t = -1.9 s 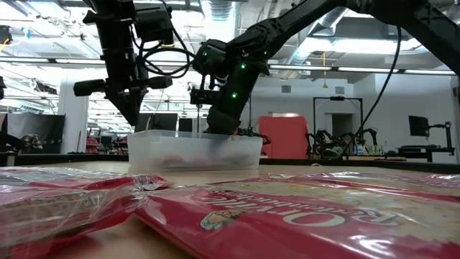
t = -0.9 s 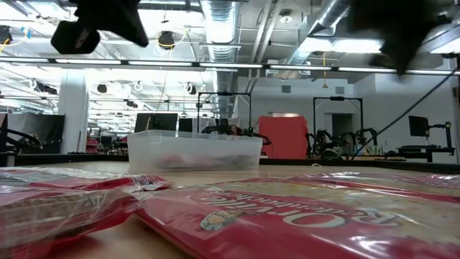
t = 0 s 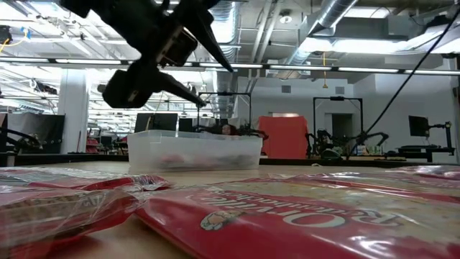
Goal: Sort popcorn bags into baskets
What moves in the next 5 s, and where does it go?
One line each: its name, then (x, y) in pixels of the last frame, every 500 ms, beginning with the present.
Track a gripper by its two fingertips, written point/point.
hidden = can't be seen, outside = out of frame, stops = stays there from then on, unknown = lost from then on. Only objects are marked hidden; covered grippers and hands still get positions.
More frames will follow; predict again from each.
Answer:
translucent plastic bin: (195, 151) (195, 151) (196, 152) (194, 146) (196, 150) (196, 152) (189, 152) (177, 151) stops
red popcorn bag: (438, 173) (361, 172) (284, 170) (253, 170) (249, 173) (248, 173) (248, 173) (248, 173) (248, 173) (238, 172) (223, 168)
robot's left gripper: (209, 103)/(233, 72) (218, 119)/(239, 94) (213, 140)/(233, 119) (206, 157)/(227, 135) (164, 116)/(185, 98) (136, 101)/(160, 79) (133, 102)/(157, 81) (138, 116)/(164, 100) (179, 172)/(206, 156) (205, 178)/(232, 157) (211, 181)/(229, 167)
robot's right gripper: outside (362, 174)/(362, 174) (315, 186)/(314, 185) (307, 182)/(306, 181) (291, 162)/(290, 161) (249, 133)/(249, 133) (232, 148)/(232, 147) (225, 134)/(225, 134) (287, 125)/(286, 125) (282, 176)/(282, 176) (265, 173)/(265, 173)

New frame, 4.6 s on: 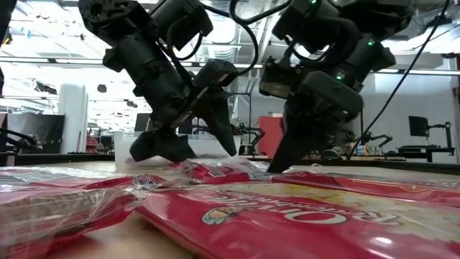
red popcorn bag: (236, 171) (219, 168) (236, 99) (146, 91) (144, 127) (156, 142) (158, 147) (158, 151) stops
robot's left gripper: (207, 181)/(234, 159) (215, 179)/(224, 172) (234, 104)/(235, 104) (140, 84)/(141, 84) (139, 117)/(139, 117) (152, 133)/(153, 133) (145, 136)/(160, 133) (133, 107)/(156, 98) (85, 79)/(114, 58) (54, 61)/(80, 30) (145, 93)/(170, 52)
robot's right gripper: (275, 178)/(275, 178) (265, 171)/(265, 171) (301, 92)/(301, 92) (305, 74)/(306, 74) (307, 93)/(307, 93) (308, 93)/(308, 93) (307, 94)/(307, 94) (316, 92)/(316, 93) (286, 80)/(285, 81) (254, 102)/(254, 103) (418, 143)/(416, 144)

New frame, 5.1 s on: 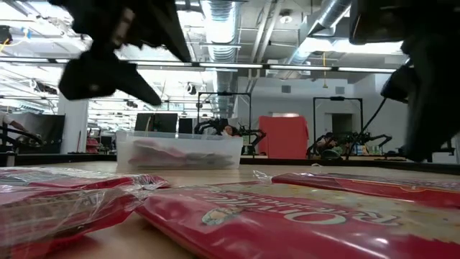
red popcorn bag: (375, 188) (375, 188) (375, 189) (282, 182) (259, 174) (260, 174) (260, 174) (259, 174) (257, 173) (252, 172) (252, 173)
red popcorn bag: (72, 180) (72, 180) (72, 180) (57, 182) stops
red Orville popcorn bag: (309, 218) (309, 218) (309, 218) (255, 222) stops
red popcorn bag in clear wrap: (50, 216) (50, 216) (50, 216) (20, 225) stops
robot's left gripper: (162, 100)/(187, 59) (178, 113)/(205, 76) (193, 91)/(217, 43) (180, 111)/(207, 73) (184, 124)/(211, 98) (185, 152)/(209, 122) (191, 153)/(213, 123) (188, 160)/(211, 131) (185, 162)/(209, 134) (188, 163)/(211, 135) (184, 169)/(208, 143)
robot's right gripper: (409, 147)/(408, 148) (298, 149)/(298, 149) (404, 159)/(403, 159) (278, 174)/(278, 174) (248, 144)/(249, 145) (268, 117)/(269, 118) (285, 154)/(285, 154) (288, 164)/(288, 164) (278, 162)/(278, 163) (280, 171)/(280, 171) (277, 173)/(278, 173)

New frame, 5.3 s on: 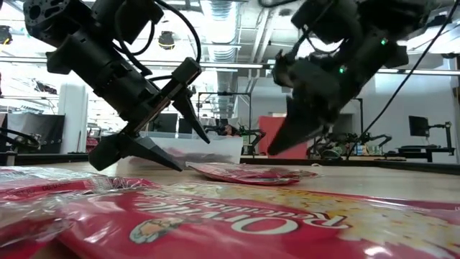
red popcorn bag: (252, 173) (251, 172) (250, 171) (250, 171) (254, 169) (260, 145) (239, 74) (201, 115) (205, 129) (208, 143) (209, 147)
robot's left gripper: (184, 168)/(208, 142) (187, 165)/(211, 139) (190, 162)/(213, 135) (195, 177)/(219, 151) (221, 175)/(244, 151) (243, 149)/(244, 148) (223, 67)/(223, 66) (191, 108)/(191, 108) (196, 128)/(196, 128) (193, 139)/(201, 134) (165, 126)/(186, 115)
robot's right gripper: (272, 152)/(272, 153) (267, 153)/(267, 153) (271, 171)/(271, 171) (267, 169)/(268, 169) (265, 168)/(266, 168) (282, 133)/(282, 133) (316, 77)/(316, 77) (314, 92)/(314, 92) (313, 100)/(313, 100) stops

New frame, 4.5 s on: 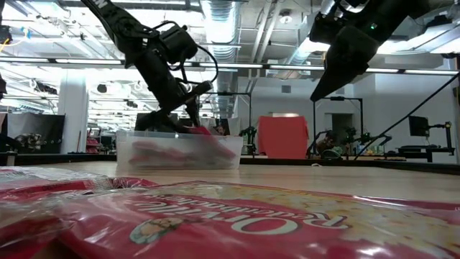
red popcorn bag: (57, 182) (57, 182) (57, 182) (70, 183) (145, 180) (221, 175) (214, 174) (206, 173) (206, 173) (218, 173) (220, 147)
red Orville popcorn bag: (255, 222) (255, 222) (255, 222) (261, 222) (289, 224) (316, 226) stops
robot's left gripper: (193, 139)/(201, 134) (165, 126)/(186, 115) (119, 86)/(144, 60) outside/(38, 123) (106, 195)/(146, 175) (199, 144)/(223, 120) (159, 129)/(187, 105) (168, 166)/(198, 142) (164, 188)/(198, 164) (180, 193)/(189, 186) (198, 161)/(198, 161)
robot's right gripper: (312, 99)/(312, 99) (311, 98)/(311, 99) (313, 88)/(312, 90) (302, 77)/(301, 80) (277, 98)/(276, 99) (273, 88)/(273, 89) (253, 127)/(252, 128) (252, 182)/(252, 182) (250, 180)/(250, 180) (250, 180)/(250, 180) (268, 139)/(268, 139)

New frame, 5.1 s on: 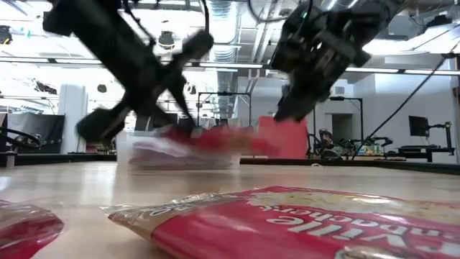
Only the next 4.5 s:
red popcorn bag: (219, 141) (179, 117) (154, 111) (153, 130) (155, 137) (158, 140) stops
robot's left gripper: (203, 140)/(203, 140) (154, 84)/(154, 84) (141, 102)/(141, 102) (133, 123)/(133, 123) (136, 126)/(136, 126) (136, 127)/(139, 126) (121, 132)/(139, 123) (95, 77)/(112, 55) outside outside
robot's right gripper: (276, 119)/(275, 120) (283, 77)/(283, 77) (282, 97)/(282, 98) (282, 98)/(282, 100) (282, 98)/(282, 99) (282, 99)/(282, 99) (282, 98)/(282, 100) (294, 82)/(294, 83) (298, 63)/(296, 64) (361, 79)/(357, 83)

